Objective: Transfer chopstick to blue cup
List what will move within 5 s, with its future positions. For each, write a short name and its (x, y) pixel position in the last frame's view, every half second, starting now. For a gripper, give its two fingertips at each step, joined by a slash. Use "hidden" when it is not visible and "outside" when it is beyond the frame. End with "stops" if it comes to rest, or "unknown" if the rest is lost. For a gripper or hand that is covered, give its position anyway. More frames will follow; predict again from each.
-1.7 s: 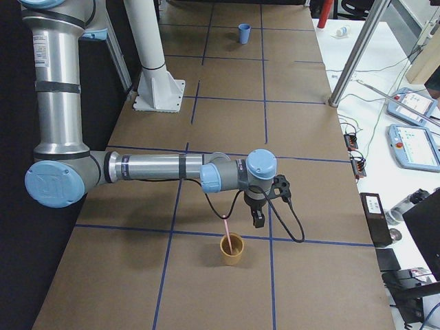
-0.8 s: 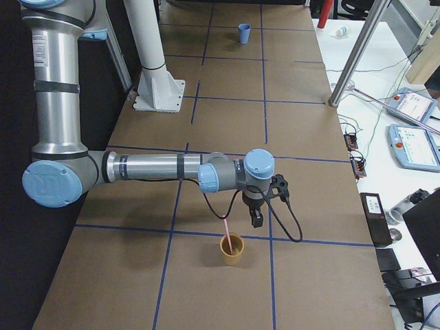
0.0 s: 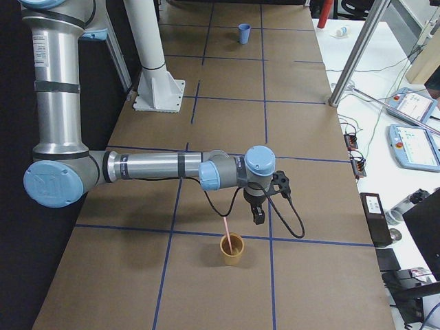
blue cup: (244, 34) (244, 34) (244, 34) (245, 34) (252, 38) (252, 52) (249, 74) (251, 91) stops
robot's left gripper: outside outside/(242, 4) (243, 14)/(243, 19) (242, 21)/(242, 27) (245, 28)/(245, 29) (250, 50)/(250, 50) (242, 75)/(243, 75) (247, 84)/(247, 85) (248, 85)/(249, 85) (248, 85)/(249, 86) (249, 72)/(254, 77)
robot's right gripper: (250, 198)/(256, 220) (251, 196)/(258, 218) (251, 196)/(258, 217) (249, 195)/(257, 216) (249, 195)/(257, 216) (250, 193)/(258, 214) (250, 189)/(258, 210) (250, 186)/(258, 206) (251, 184)/(259, 205) stops

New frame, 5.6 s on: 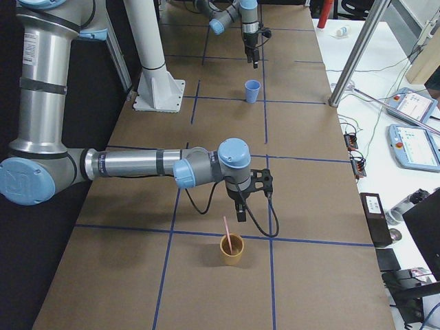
pink chopstick: (228, 237) (228, 237) (228, 237) (228, 237) (235, 232) (242, 213) (250, 191) (250, 148) (249, 102) (248, 72) (249, 71)
tan cup: (232, 249) (231, 249) (231, 249) (231, 249) (238, 243) (245, 241) (252, 239) stops
robot's left gripper: (248, 64)/(254, 69) (248, 64)/(254, 69) (248, 64)/(254, 69) (248, 64)/(254, 69) (248, 64)/(253, 69) (248, 64)/(253, 69) (247, 59)/(252, 64) (246, 48)/(251, 52) (243, 40)/(247, 45) stops
robot's right gripper: (235, 203)/(237, 225) (230, 209)/(231, 230) (227, 216)/(228, 232) (225, 225)/(225, 230) (227, 224)/(227, 226) (234, 215)/(234, 217) (242, 178)/(242, 181) (252, 127)/(252, 129) (250, 78)/(249, 80) (242, 63)/(241, 65) (244, 61)/(243, 63)

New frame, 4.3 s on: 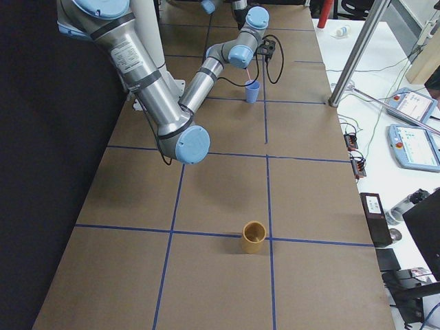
pink chopstick: (248, 73) (249, 72) (249, 71) (247, 80) stops
robot's left gripper: (242, 40)/(247, 44) (242, 40)/(246, 44) (242, 40)/(246, 44) (242, 40)/(246, 45) (242, 40)/(246, 44) (241, 35)/(243, 41) (242, 19)/(242, 27) (241, 0)/(239, 7) outside stops
robot's right gripper: (245, 65)/(244, 67) (242, 62)/(242, 64) (245, 61)/(245, 63) (244, 63)/(244, 65) (249, 57)/(245, 71) (269, 72)/(265, 89) (278, 114)/(280, 132) (267, 160)/(273, 180) (247, 189)/(253, 212) (233, 197)/(239, 221) (231, 199)/(236, 223)

